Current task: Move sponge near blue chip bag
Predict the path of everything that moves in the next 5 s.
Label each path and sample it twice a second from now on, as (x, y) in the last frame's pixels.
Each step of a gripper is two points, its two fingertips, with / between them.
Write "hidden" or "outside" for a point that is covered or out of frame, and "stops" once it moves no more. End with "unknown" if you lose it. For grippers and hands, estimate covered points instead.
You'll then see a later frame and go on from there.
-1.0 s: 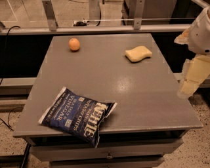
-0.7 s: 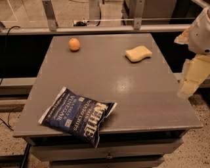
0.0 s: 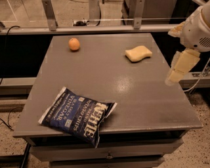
yellow sponge: (138, 54) (138, 54) (138, 54) (138, 54) (138, 54) (139, 51) (139, 47) (137, 44) (133, 45) (127, 52) (123, 60)
robot gripper: (168, 33)/(168, 84) (163, 28)/(155, 68) (157, 26)/(144, 58) (154, 33)/(139, 56) (148, 39)/(136, 58) (142, 43)/(136, 56) (136, 47)/(136, 55) (135, 43)/(136, 52) (132, 44)/(134, 53) (127, 51)/(129, 61) (123, 57)/(126, 68)

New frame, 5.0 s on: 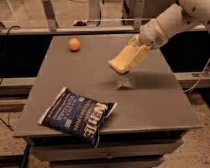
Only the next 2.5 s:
yellow sponge: (123, 60) (120, 66) (118, 73) (117, 76) (116, 75) (117, 82)
robot gripper: (123, 57)/(126, 68) (121, 63)/(124, 75) (119, 69)/(123, 82) (116, 71)/(122, 87) (112, 65)/(122, 89) (113, 59)/(129, 92)

